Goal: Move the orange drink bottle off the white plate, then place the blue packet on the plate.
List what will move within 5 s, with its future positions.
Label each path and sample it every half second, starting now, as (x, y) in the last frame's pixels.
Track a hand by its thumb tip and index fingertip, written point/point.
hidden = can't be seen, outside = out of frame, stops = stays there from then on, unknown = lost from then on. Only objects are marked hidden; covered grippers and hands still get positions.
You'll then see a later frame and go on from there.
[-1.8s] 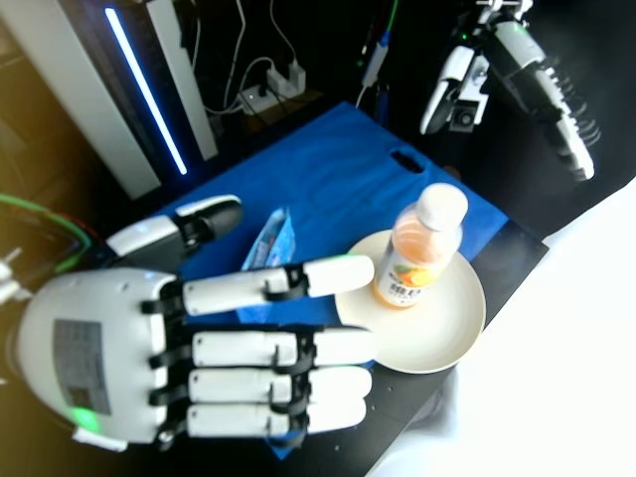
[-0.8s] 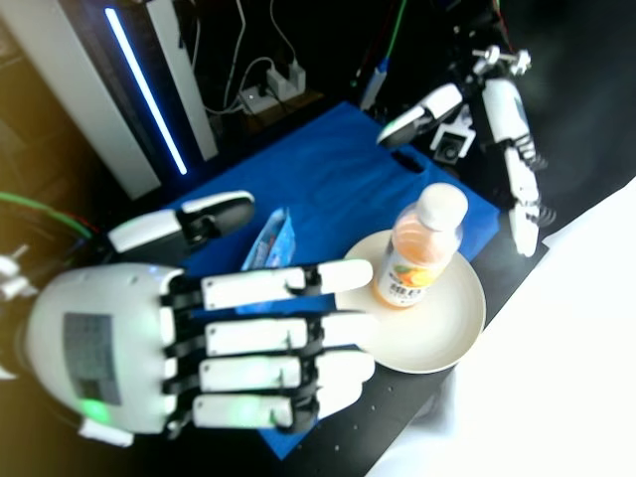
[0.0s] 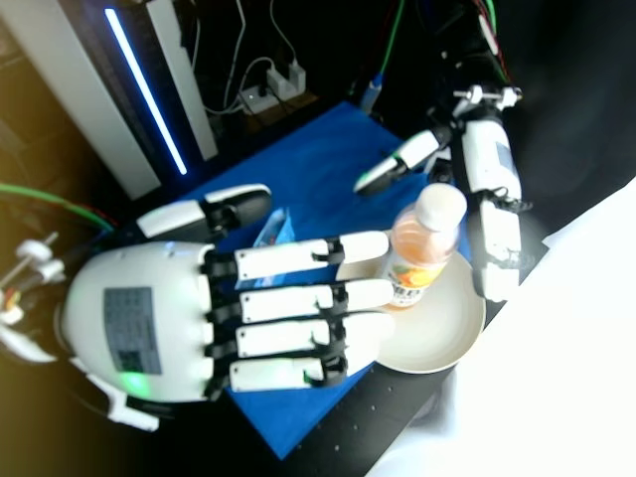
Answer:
orange drink bottle: (419, 248) (419, 248) (419, 248) (419, 248) (415, 247) (419, 201) (406, 170) (382, 148) (358, 127) (342, 127) (337, 143)
left robot hand: (268, 199)/(387, 242) (273, 186)/(392, 216) (278, 174)/(399, 196) (280, 169)/(400, 198) (279, 165)/(399, 197) (284, 166)/(398, 194) (287, 168)/(399, 193) (288, 169)/(401, 193) (290, 170)/(404, 193) stops
right robot hand: (356, 190)/(496, 299) (363, 207)/(504, 310) (365, 219)/(506, 322) (359, 219)/(485, 329) (378, 224)/(412, 295) (370, 189)/(419, 253) (355, 161)/(404, 220) (335, 137)/(374, 194) (316, 113)/(345, 167) (302, 111)/(326, 163) (301, 124)/(324, 176)

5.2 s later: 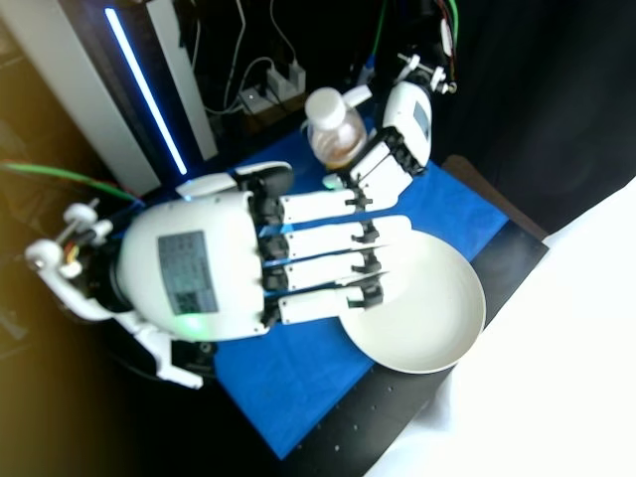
blue packet: (266, 270) (266, 270) (266, 270) (266, 270) (266, 270) (266, 270) (266, 270) (266, 270) (266, 270) (252, 268) (288, 254)
left robot hand: (291, 175)/(399, 196) (292, 175)/(397, 196) (293, 176)/(396, 196) (294, 174)/(396, 193) (294, 171)/(403, 186) (262, 157)/(401, 156) (236, 171)/(366, 194) (230, 201)/(340, 238) (229, 216)/(323, 259) (235, 252)/(279, 264) (269, 234)/(323, 242)
right robot hand: (302, 129)/(326, 182) (305, 133)/(326, 184) (303, 133)/(340, 200) (307, 127)/(359, 208) (313, 107)/(396, 209) (335, 89)/(433, 192) (358, 73)/(484, 173) (372, 70)/(509, 161) (372, 73)/(508, 163) (367, 78)/(501, 167) (367, 85)/(497, 173)

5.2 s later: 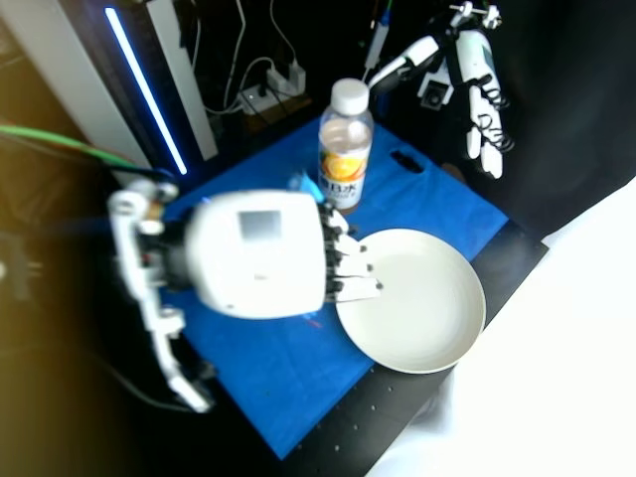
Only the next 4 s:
blue packet: (302, 248) (362, 251) (390, 280) (405, 270) (402, 264) (396, 274) (404, 285) stops
left robot hand: (283, 227)/(340, 233) (353, 223)/(402, 234) (379, 252)/(430, 264) (394, 244)/(442, 254) (393, 239)/(439, 247) (385, 248)/(436, 256) (373, 237)/(461, 248) (353, 197)/(495, 203) (332, 158)/(529, 158)
right robot hand: (367, 88)/(496, 176) (362, 98)/(489, 187) (361, 101)/(480, 193) (361, 100)/(481, 193) (361, 97)/(481, 191) (361, 93)/(480, 191) (361, 90)/(481, 189) (370, 85)/(489, 179) (378, 81)/(498, 169)

